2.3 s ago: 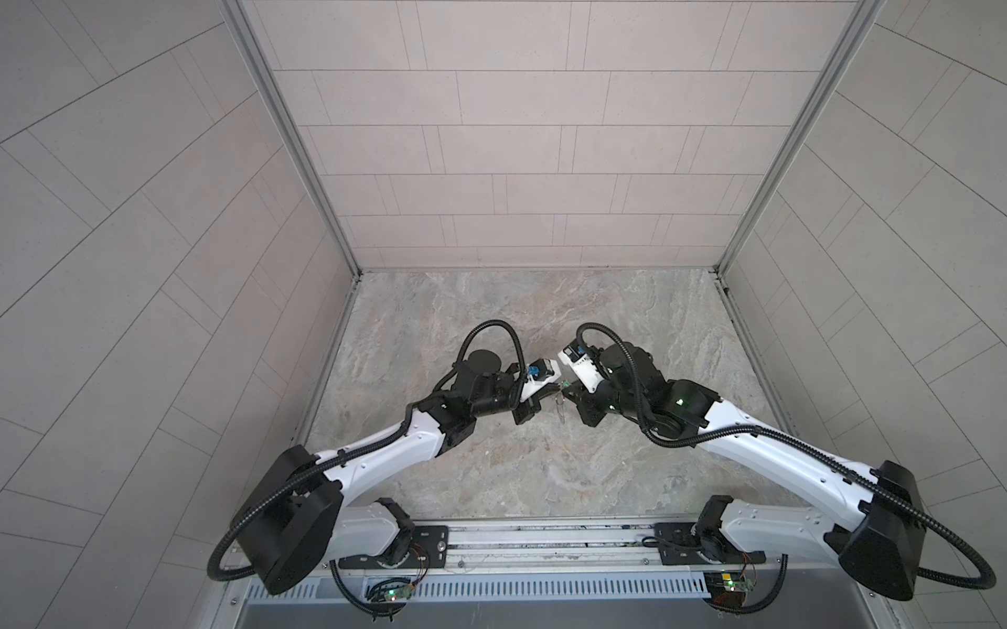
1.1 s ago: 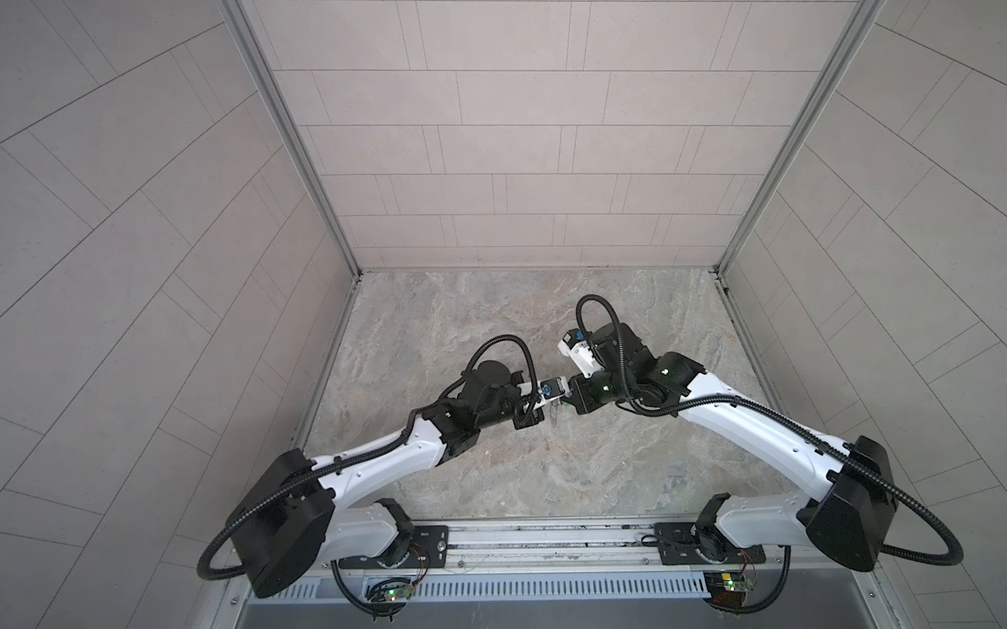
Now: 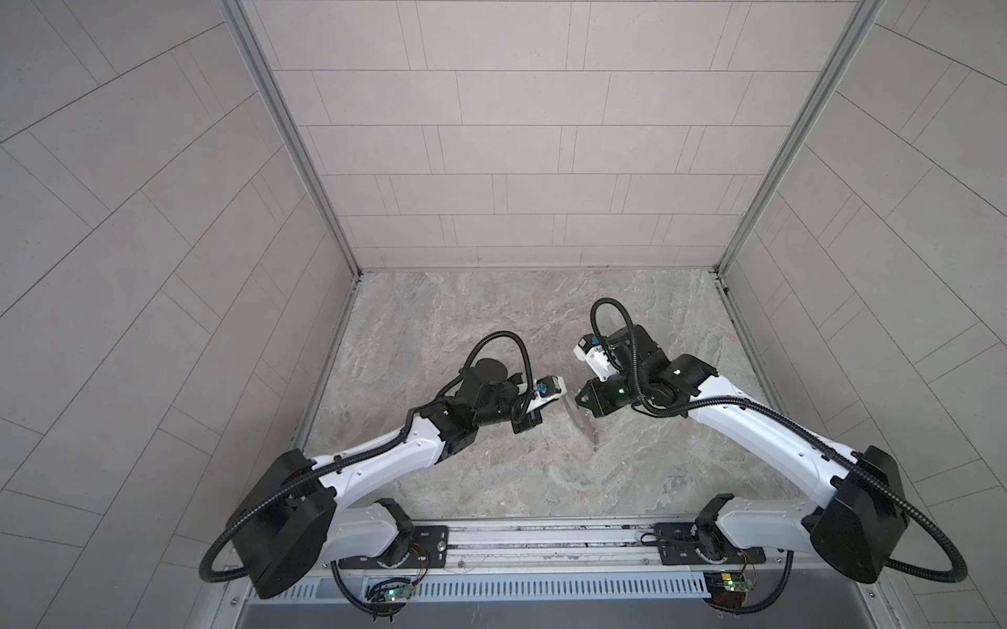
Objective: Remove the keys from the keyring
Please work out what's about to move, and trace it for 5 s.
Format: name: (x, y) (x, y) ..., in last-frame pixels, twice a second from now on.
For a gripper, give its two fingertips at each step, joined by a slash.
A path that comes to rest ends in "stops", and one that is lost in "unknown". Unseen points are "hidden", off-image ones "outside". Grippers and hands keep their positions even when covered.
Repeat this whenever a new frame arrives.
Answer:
metal keyring with flat tag: (571, 417) (570, 418) (570, 420) (563, 419) (551, 418) (542, 420) (542, 422) (543, 423) (543, 422) (540, 419) (536, 415)
key with green cap: (584, 401) (581, 405) (578, 408) (570, 408) (556, 408) (546, 410) stops
left gripper: (560, 390)/(559, 399) (557, 389)/(558, 402) (554, 389)/(557, 405) (553, 398)/(552, 415) (530, 393)/(530, 407) (519, 392)/(521, 406) (530, 399)/(533, 414) stops
right gripper: (574, 398)/(576, 403) (572, 401)/(574, 406) (570, 405)/(572, 410) (562, 402)/(565, 407) (548, 402)/(551, 408) (537, 404)/(541, 410) (536, 406)/(540, 413) (535, 407)/(540, 414) (536, 408)/(540, 415) (540, 412)/(543, 419) (544, 417)/(547, 424)

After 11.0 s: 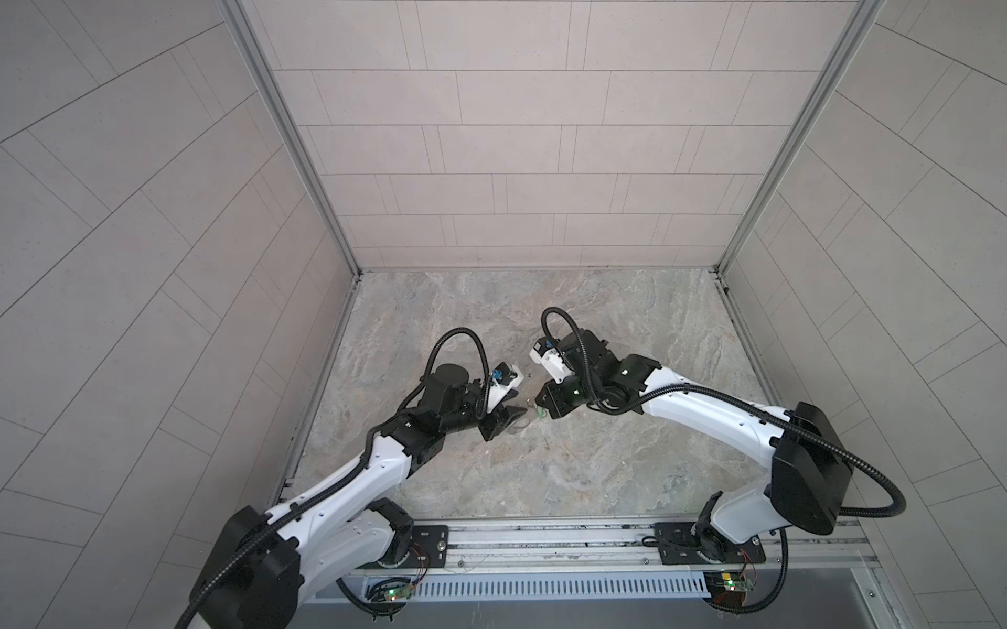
metal keyring with flat tag: (530, 420) (528, 425) (535, 425) (536, 424) (538, 419) (545, 408) (551, 405) stops
left gripper: (519, 392)/(527, 410) (526, 394)/(530, 409) (532, 402)/(532, 407) (534, 401)/(534, 404) (537, 395)/(537, 398) (544, 386)/(544, 389) (550, 384)/(550, 387) (551, 384)/(551, 387) stops
right gripper: (535, 399)/(538, 406) (532, 404)/(535, 409) (532, 403)/(535, 407) (535, 402)/(538, 406) (549, 403)/(554, 407) (558, 399)/(565, 405) (565, 389)/(574, 396) (560, 395)/(575, 405) stops

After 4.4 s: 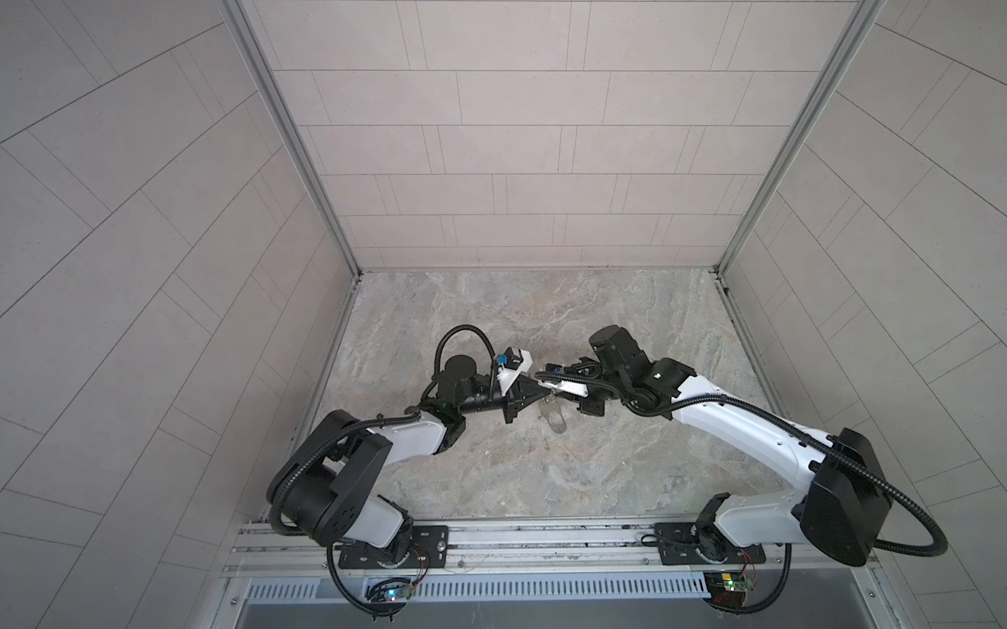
right gripper: (554, 393)/(576, 404) (554, 393)/(576, 403) (555, 393)/(572, 400) (554, 393)/(562, 396) (554, 393)/(561, 396) (555, 392)/(561, 395) (555, 392)/(560, 395) (555, 391)/(559, 395) (554, 390)/(558, 395) (557, 388)/(561, 394) (566, 391)/(574, 398)

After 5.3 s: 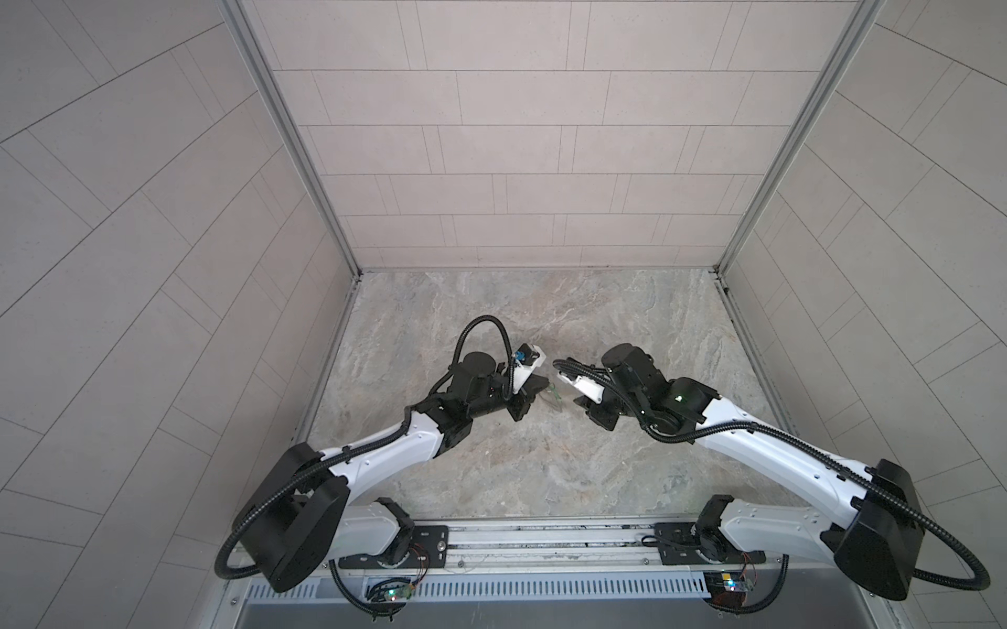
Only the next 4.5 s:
metal keyring with flat tag: (551, 398) (558, 407) (562, 413) (564, 417) (565, 420) (567, 421) (568, 423) (569, 425) (573, 414) (574, 405)
key with green cap: (548, 392) hidden hidden hidden hidden (577, 414) (578, 414) (579, 412) (582, 401) (584, 392)
left gripper: (549, 379)/(549, 384) (560, 385)/(560, 389) (567, 390)/(567, 393) (568, 392)/(568, 396) (570, 395)/(570, 398) (572, 396)/(572, 400) (567, 394)/(568, 399) (559, 391)/(562, 397) (563, 386)/(563, 398) (563, 381)/(562, 390)

